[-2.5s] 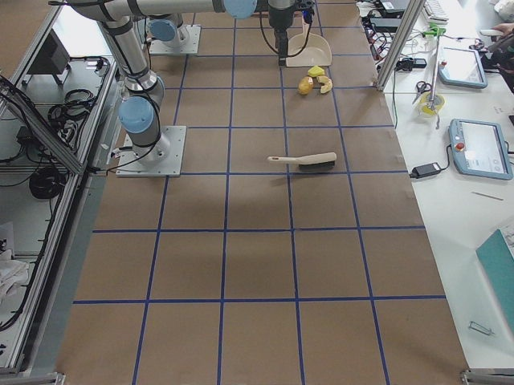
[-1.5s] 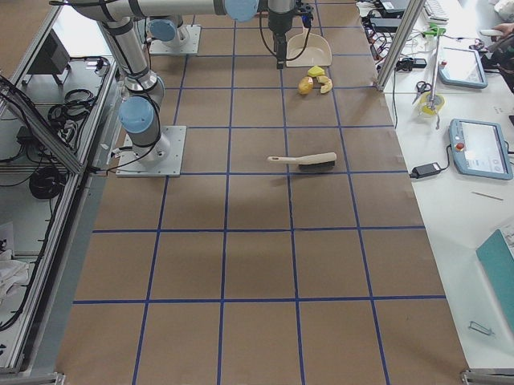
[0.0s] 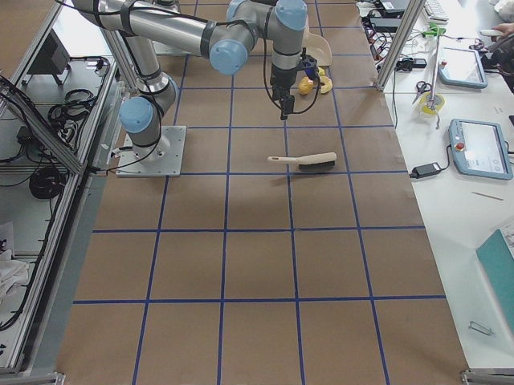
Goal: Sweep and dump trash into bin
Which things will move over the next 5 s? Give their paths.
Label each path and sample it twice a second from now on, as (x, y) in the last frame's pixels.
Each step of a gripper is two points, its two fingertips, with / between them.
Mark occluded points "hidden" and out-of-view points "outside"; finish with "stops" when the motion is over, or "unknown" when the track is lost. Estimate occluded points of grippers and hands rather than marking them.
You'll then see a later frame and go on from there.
robot's left gripper: (296, 7)/(290, 16) (307, 11)/(295, 17) (314, 19)/(297, 22) (314, 26)/(297, 27) (314, 29)/(298, 29) (312, 30)/(299, 31) stops
robot's right gripper: (275, 104)/(284, 122) (273, 131)/(282, 150) (278, 145)/(286, 165) (282, 149)/(288, 169) (280, 154)/(286, 173) (279, 153)/(285, 171) (279, 154)/(284, 169) (280, 155)/(284, 169) (280, 157)/(284, 169) (281, 159)/(283, 167) (284, 159)/(285, 164)

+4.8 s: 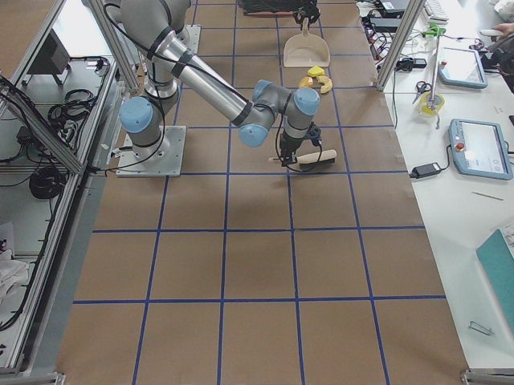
beige hand brush with black bristles: (307, 160) (307, 142) (308, 123) (308, 105) (308, 100) (308, 94) (308, 88) (308, 82) (307, 72) (304, 63) (301, 52)
orange-brown bread roll: (305, 85) (305, 85) (305, 85) (305, 85) (305, 85) (305, 84) (303, 79) (301, 73) (298, 65) (296, 56) (295, 51)
yellow sponge piece: (316, 71) (316, 71) (316, 71) (316, 71) (316, 71) (316, 71) (316, 71) (316, 70) (315, 65) (312, 59) (309, 55)
curved croissant: (325, 83) (325, 83) (325, 83) (325, 83) (325, 83) (325, 83) (325, 80) (325, 77) (326, 72) (326, 68) (323, 67)
robot's right gripper: (282, 160)/(284, 166) (288, 145)/(289, 150) (290, 116)/(290, 121) (286, 101)/(286, 105) (285, 94)/(285, 98) (286, 90)/(286, 94) (288, 85)/(288, 89) (287, 78)/(287, 82) (287, 68)/(286, 72) (282, 57)/(281, 60) (279, 45)/(278, 49)

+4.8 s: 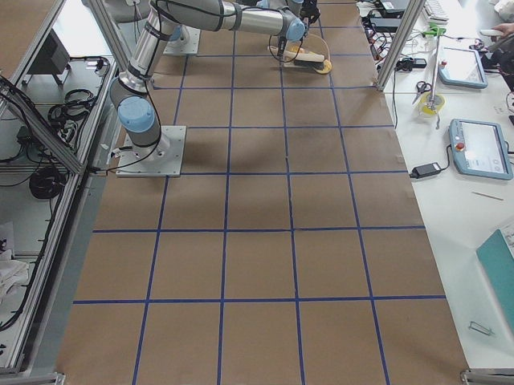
beige hand brush with black bristles: (301, 57) (300, 45) (304, 47) (308, 50) (312, 59) (315, 69) (314, 70) (308, 64) (302, 58) (306, 57) (314, 63)
robot's right gripper: (280, 51)/(279, 54) (277, 37)/(276, 41) (279, 33)/(278, 37) (284, 40)/(283, 44) (294, 61)/(294, 64) (296, 70)/(296, 73) (295, 69)/(295, 72) (288, 64)/(289, 68) (282, 57)/(283, 60) (283, 53)/(283, 56) (293, 57)/(293, 60)

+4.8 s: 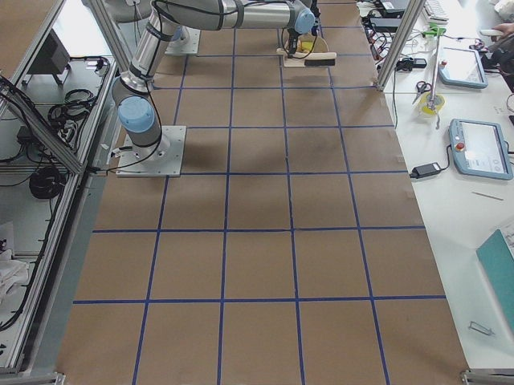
beige hand brush with black bristles: (310, 58) (321, 71) (326, 101) (326, 134) (323, 145) (320, 156) (319, 159) stops
beige dustpan: (306, 49) (303, 38) (293, 19) (283, 1) hidden hidden hidden hidden hidden hidden (291, 10)
robot's left gripper: (308, 30)/(302, 30) (307, 19)/(301, 19) outside outside outside outside outside outside outside outside outside
robot's right gripper: (289, 54)/(289, 58) (300, 65)/(300, 69) (303, 95)/(304, 100) (301, 131)/(302, 136) (296, 150)/(297, 155) (295, 155)/(296, 160) (294, 158)/(295, 163) (293, 159)/(294, 164) (294, 157)/(295, 165) (297, 148)/(300, 165) (291, 119)/(291, 137)

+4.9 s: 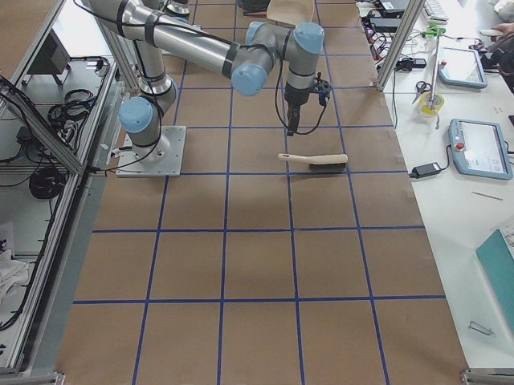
beige dustpan: (290, 8) (295, 21) (301, 34) (306, 47) stops
robot's left gripper: outside (307, 17)/(301, 16) (307, 29)/(301, 28) (308, 29)/(302, 29) (309, 29)/(303, 29) (310, 30)/(304, 30) (310, 31)/(303, 31) (313, 24)/(298, 25) (300, 7)/(286, 10) outside/(268, 2) outside
robot's right gripper: (293, 124)/(293, 142) (283, 86)/(283, 103) (279, 63)/(280, 78) (276, 60)/(277, 75) (274, 54)/(274, 69) (272, 48)/(273, 65) (272, 48)/(273, 65) (272, 50)/(273, 66) (272, 50)/(273, 66) (270, 50)/(271, 67) (268, 52)/(269, 68)

